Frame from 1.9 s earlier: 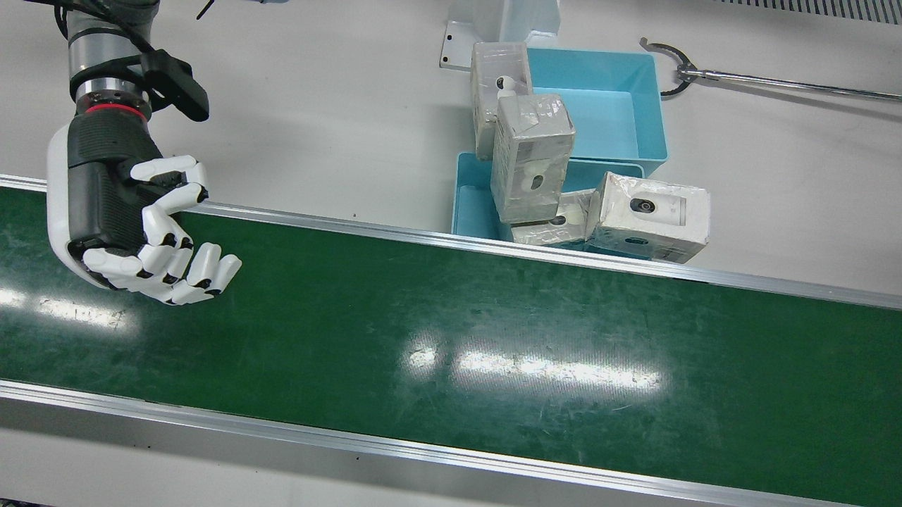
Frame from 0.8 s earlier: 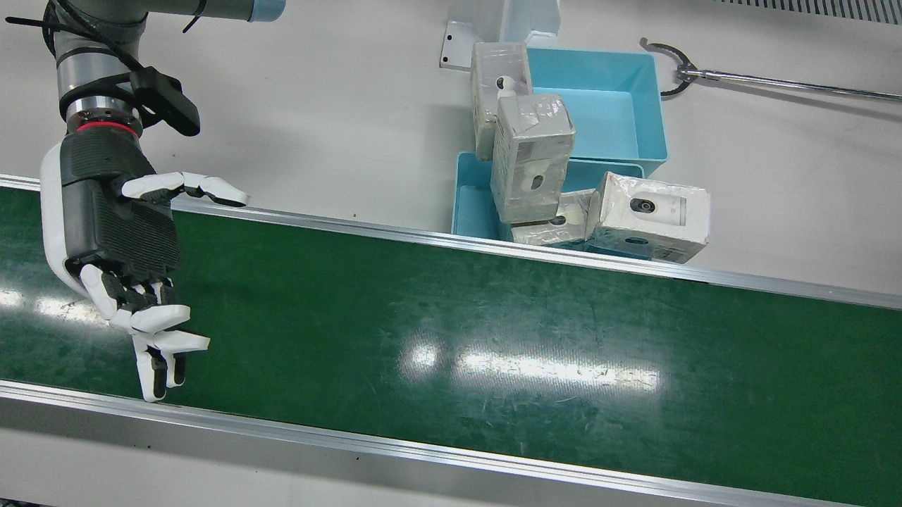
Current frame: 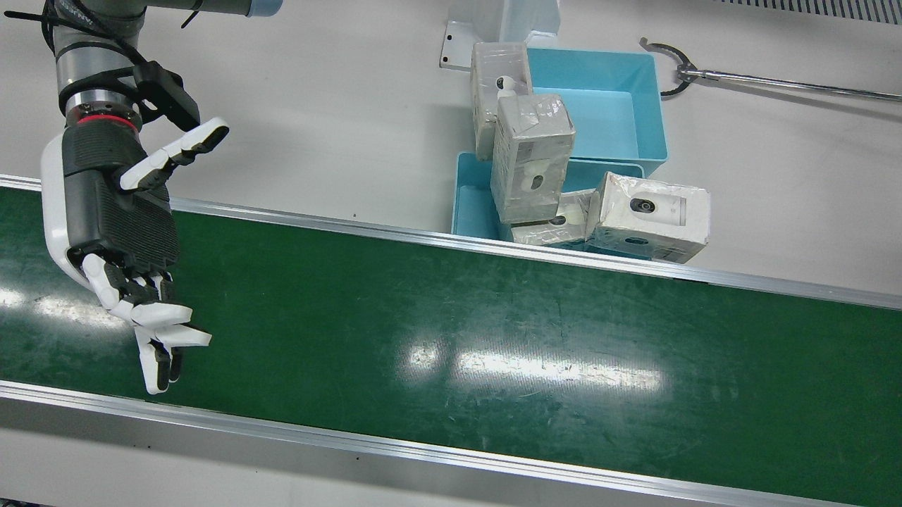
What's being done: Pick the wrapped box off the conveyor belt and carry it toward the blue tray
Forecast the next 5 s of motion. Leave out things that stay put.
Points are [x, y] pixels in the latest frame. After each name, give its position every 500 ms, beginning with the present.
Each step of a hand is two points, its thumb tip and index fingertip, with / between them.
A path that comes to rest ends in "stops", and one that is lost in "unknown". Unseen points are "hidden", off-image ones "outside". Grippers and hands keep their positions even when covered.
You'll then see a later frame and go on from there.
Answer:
large wrapped white box: hidden hidden hidden hidden hidden hidden hidden hidden [894, 386] [885, 382] [875, 378]
wrapped white carton: [502, 101] [502, 101] [502, 101] [502, 101] [502, 101] [503, 103] [527, 137] [545, 148] [559, 148] [580, 151] [601, 155]
wrapped white carton: [531, 158] [531, 158] [531, 158] [531, 158] [531, 158] [532, 159] [551, 192] [558, 203] stops
metal reacher tool: [771, 82] [771, 82] [771, 82] [753, 76] [725, 66] [699, 58] [719, 88] [731, 88] [738, 72] [758, 131] [780, 199]
five-fingered robot hand: [227, 127]/[210, 338] [273, 173]/[241, 341] [267, 195]/[235, 329] [265, 196]/[233, 323] [264, 186]/[234, 320] [264, 176]/[235, 318] [264, 176]/[238, 315] [265, 176]/[239, 314] [266, 176]/[241, 313] [276, 175]/[253, 310] [286, 175]/[267, 306]

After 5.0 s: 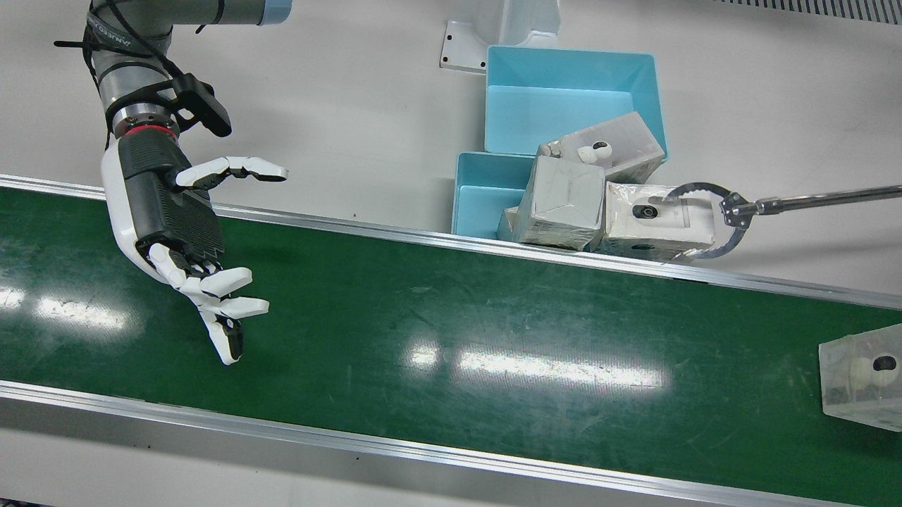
large wrapped white box: [874, 377] [863, 372] [849, 367] [833, 361] [817, 356] [787, 352] [761, 348] [736, 344] [708, 341] [692, 339] [656, 333]
light blue tray: [576, 113] [576, 113] [576, 113] [576, 113] [576, 113] [574, 114] [574, 114] [574, 114] [574, 114] [574, 114] [566, 162]
light blue tray: [550, 213] [550, 213] [550, 213] [550, 213] [551, 213] [601, 217] [728, 225] [822, 225] [881, 220] stops
wrapped white carton: [603, 155] [603, 155] [603, 155] [603, 155] [603, 155] [628, 155] [737, 153] hidden hidden hidden hidden
wrapped white carton: [561, 203] [561, 203] [557, 202] [551, 202] [545, 201] [557, 208] [667, 221] [782, 221] [874, 215] [885, 214] [885, 214]
wrapped white carton: [657, 221] [668, 219] [664, 217] [649, 216] [635, 214] [676, 222] [806, 230] hidden hidden hidden hidden
wrapped white carton: [555, 227] [555, 227] [557, 227] [559, 228] [561, 229] [607, 231] [737, 233] hidden hidden hidden hidden
metal reacher tool: [782, 206] [793, 199] [795, 193] [790, 188] [784, 182] [806, 189] [863, 181] hidden hidden [825, 27] [778, 84]
five-fingered robot hand: [287, 175]/[268, 306] [287, 175]/[269, 305] [288, 176]/[270, 304] [288, 179]/[272, 303] [289, 181]/[273, 302] [281, 193]/[259, 309] [277, 207]/[250, 327] [287, 215]/[261, 343] [304, 219]/[280, 357] [311, 219]/[288, 357] [314, 215]/[295, 354]

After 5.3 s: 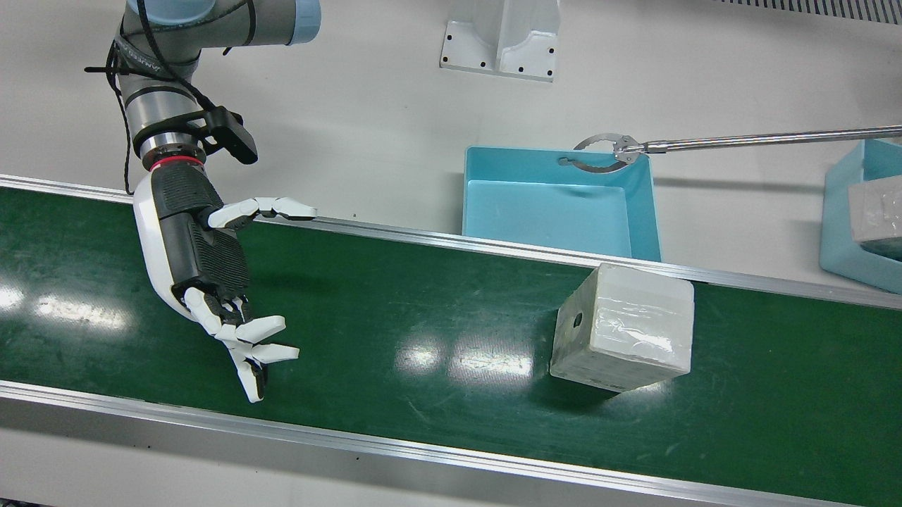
large wrapped white box: [624, 328] [595, 324] [566, 320] [537, 315] [504, 311] [471, 307] [440, 303] [412, 299] [385, 295] [361, 292] [336, 288]
light blue tray: [888, 220] [888, 220] [888, 220] [888, 218] [891, 155] [893, 93] [890, 79] [878, 124] [872, 146] stops
wrapped white carton: [885, 214] [885, 214] [885, 214] [885, 215] [883, 231] [882, 247] [880, 256] stops
metal reacher tool: [731, 141] [740, 113] [749, 85] [757, 58] [757, 58] [757, 58] [757, 58] [757, 58] [757, 58] [772, 67] [826, 100]
five-fingered robot hand: [316, 213]/[299, 352] [318, 213]/[301, 353] [320, 214]/[303, 353] [321, 214]/[305, 354] [325, 217]/[308, 355] [328, 220]/[312, 357] [331, 221]/[316, 357] [334, 221]/[318, 356] [337, 222]/[321, 355] [337, 223]/[323, 353] [334, 224]/[325, 347]

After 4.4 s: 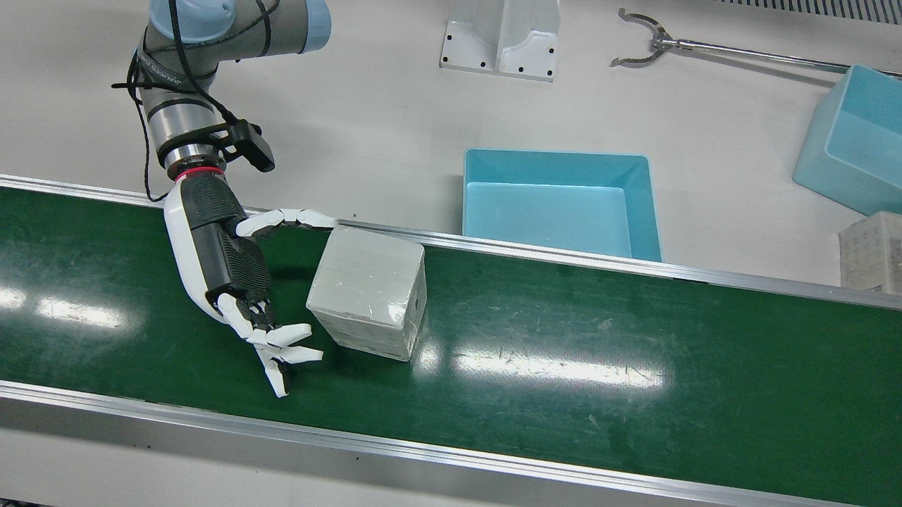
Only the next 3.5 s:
large wrapped white box: [368, 293] [344, 289] [319, 286] [334, 239] [371, 165] [492, 105] [557, 143] [567, 223]
light blue tray: [871, 146] [871, 146] [871, 146] [809, 134] [710, 115] [651, 115] [632, 121] [623, 124]
metal reacher tool: [757, 58] [810, 90] [864, 123] [842, 126] [775, 111] [746, 120] [735, 132] [723, 137]
five-fingered robot hand: [338, 223]/[323, 355] [335, 224]/[325, 349] [332, 225]/[326, 343] [333, 179]/[333, 285] [337, 106]/[342, 196] [459, 50]/[475, 123] [552, 43]/[574, 129] [593, 56]/[617, 168]

